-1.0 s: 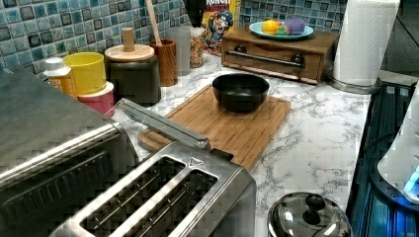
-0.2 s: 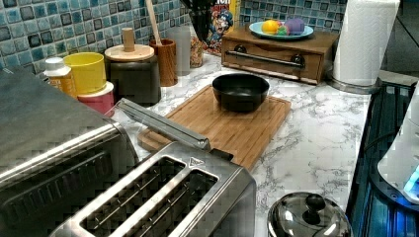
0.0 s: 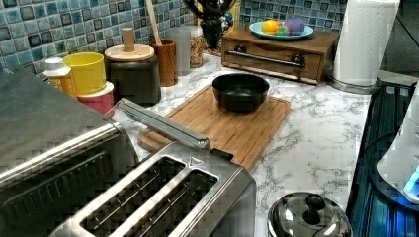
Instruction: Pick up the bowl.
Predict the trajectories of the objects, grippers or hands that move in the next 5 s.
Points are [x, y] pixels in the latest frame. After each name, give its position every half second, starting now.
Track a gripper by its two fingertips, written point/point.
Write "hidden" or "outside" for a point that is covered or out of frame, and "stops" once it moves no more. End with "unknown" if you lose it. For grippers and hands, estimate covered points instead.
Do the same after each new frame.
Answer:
black bowl: [240, 92] [240, 92] [240, 92] [240, 92] [240, 92] [240, 92] [240, 92] [239, 91] [239, 90] [234, 79] [219, 54]
black robot gripper: [211, 50]/[217, 48] [238, 59]/[252, 57] [257, 64]/[273, 62] [258, 74]/[274, 72] [257, 83]/[274, 81] [254, 83]/[270, 82] [255, 88]/[272, 88] [258, 89]/[269, 89] [262, 89]/[267, 90] [260, 80]/[263, 80] [245, 53]/[248, 54]

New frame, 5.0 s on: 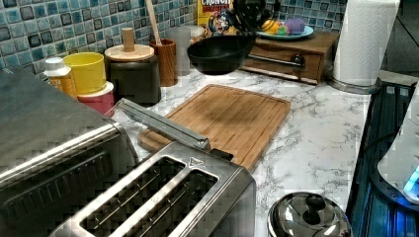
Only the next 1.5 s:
black bowl: [219, 54] [190, 41] [177, 43] [183, 41]
black robot gripper: [245, 53]/[248, 54] [219, 38]/[223, 38] [207, 37]/[211, 37] [211, 35]/[215, 36]

